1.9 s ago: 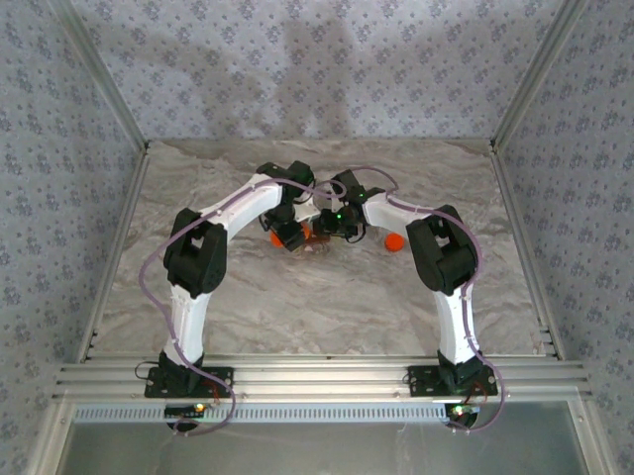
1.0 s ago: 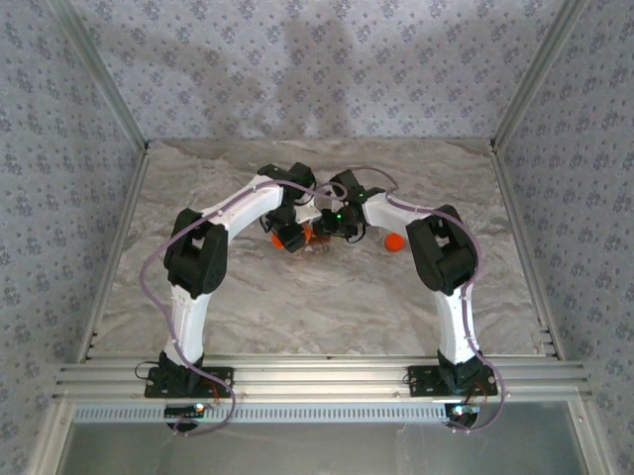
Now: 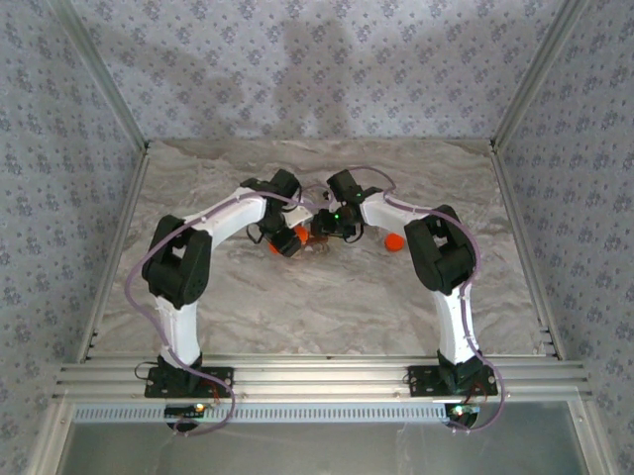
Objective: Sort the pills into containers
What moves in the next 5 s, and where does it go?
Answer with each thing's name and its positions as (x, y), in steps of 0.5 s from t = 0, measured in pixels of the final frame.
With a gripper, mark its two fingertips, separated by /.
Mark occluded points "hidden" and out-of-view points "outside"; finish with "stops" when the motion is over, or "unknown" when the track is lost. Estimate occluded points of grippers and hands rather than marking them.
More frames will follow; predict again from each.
orange pill bottle: (288, 239) (288, 243) (289, 244) (289, 243) (289, 241) (290, 226) (291, 208) (294, 193) (299, 188) stops
orange bottle cap: (394, 241) (394, 241) (394, 241) (394, 241) (394, 241) (394, 241) (394, 241) (394, 241) (394, 241) (395, 241) (392, 228)
robot's left gripper: (279, 241)/(290, 251) (277, 245)/(289, 255) (280, 248)/(292, 257) (282, 244)/(294, 252) (285, 246)/(297, 254) (286, 238)/(298, 246) (283, 214)/(296, 224) (290, 184)/(304, 198) (296, 184)/(310, 198) stops
robot's right gripper: (315, 233)/(328, 234) (315, 233)/(328, 234) (315, 233)/(328, 234) (315, 233)/(329, 234) (315, 233)/(332, 234) (317, 231)/(338, 232) (348, 201)/(371, 205) (380, 224)/(406, 227) (385, 243)/(409, 245) (385, 243)/(405, 244) (387, 242)/(402, 243)

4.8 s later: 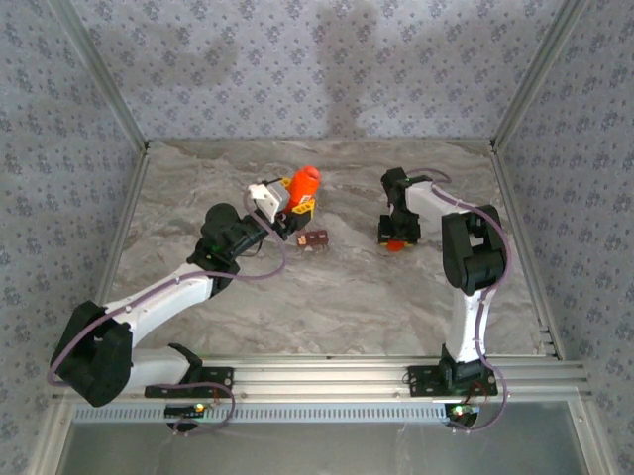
orange pill bottle: (302, 189) (301, 193) (307, 198) (313, 203) (316, 203) (320, 204) (323, 205) stops
orange bottle cap: (395, 241) (387, 208) (377, 182) (368, 165) (360, 173) (352, 181) (346, 187) (343, 192) (343, 194) stops
robot's left gripper: (299, 184)/(313, 199) (298, 186)/(312, 201) (304, 194)/(317, 209) (310, 200)/(322, 214) (315, 208)/(326, 224) (319, 199)/(328, 216) (323, 203)/(331, 220) stops
robot's right gripper: (387, 243)/(404, 244) (381, 219)/(396, 221) (370, 175)/(385, 178) (364, 159)/(377, 162) (351, 163)/(362, 165) (348, 184)/(357, 184) (345, 189)/(352, 189) (342, 193)/(349, 192) (341, 196)/(349, 195) (338, 202)/(345, 201) (337, 204)/(345, 203)

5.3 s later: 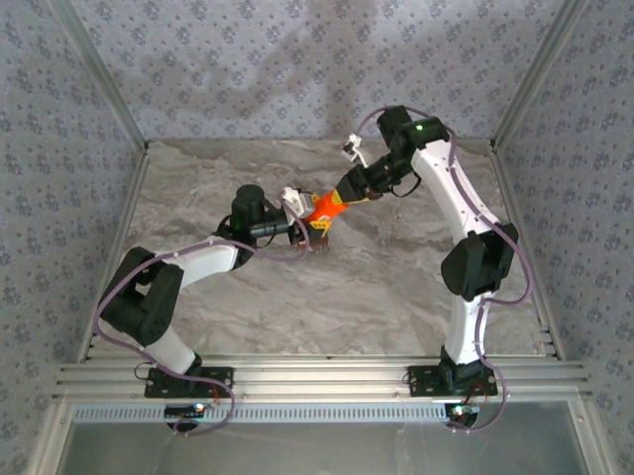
orange pill bottle: (326, 207) (327, 204) (328, 201) (330, 194) (327, 190) (329, 190) (329, 190) (325, 186) (327, 188) (331, 191) (333, 191)
orange bottle cap: (341, 198) (341, 195) (342, 191) (340, 185) (337, 179) (337, 179) (337, 179) (331, 174) (333, 176) (337, 179) (338, 179)
robot's left gripper: (325, 204)/(331, 221) (322, 197)/(330, 214) (328, 194)/(336, 211) (327, 190)/(336, 207) (327, 186)/(337, 202) (329, 187)/(339, 203) (330, 188)/(339, 204) (326, 184)/(337, 199) (324, 184)/(336, 197) (331, 188)/(342, 203) (335, 189)/(345, 204)
robot's right gripper: (335, 203)/(343, 202) (331, 194)/(341, 196) (318, 192)/(338, 197) (358, 177)/(378, 183) (340, 180)/(356, 175) (334, 176)/(349, 172) (333, 175)/(343, 173) (326, 168)/(337, 168) (316, 167)/(336, 171) (353, 152)/(374, 153) (339, 179)/(356, 174)

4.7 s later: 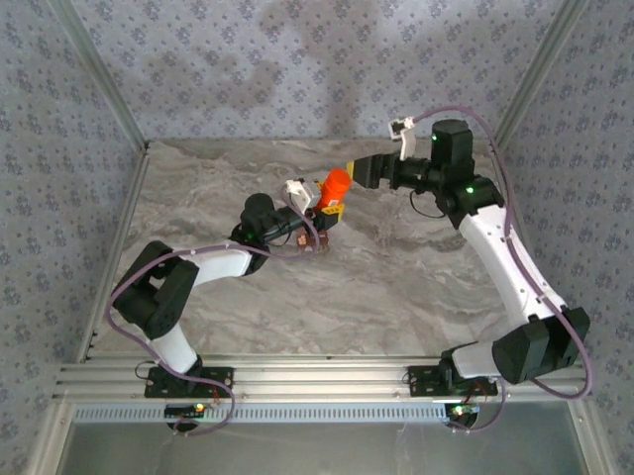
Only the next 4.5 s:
orange pill bottle: (333, 192) (333, 191) (333, 190) (329, 189) (326, 188) (327, 181) (328, 175) stops
orange bottle cap: (339, 180) (338, 178) (337, 177) (333, 176) (329, 175) (329, 168) (329, 161) stops
robot's left gripper: (333, 190)/(343, 205) (335, 189)/(345, 204) (335, 189)/(345, 204) (335, 189)/(344, 204) (329, 188)/(340, 201) (332, 188)/(342, 202) (335, 181)/(341, 195) (340, 179)/(344, 192) stops
robot's right gripper: (349, 166)/(368, 163) (334, 181)/(349, 177) (332, 179)/(345, 176) (331, 179)/(342, 177) (319, 175)/(335, 177) (324, 176)/(352, 182) (351, 169)/(370, 164) (337, 172)/(347, 164) (330, 168)/(339, 160) (328, 164)/(335, 158)

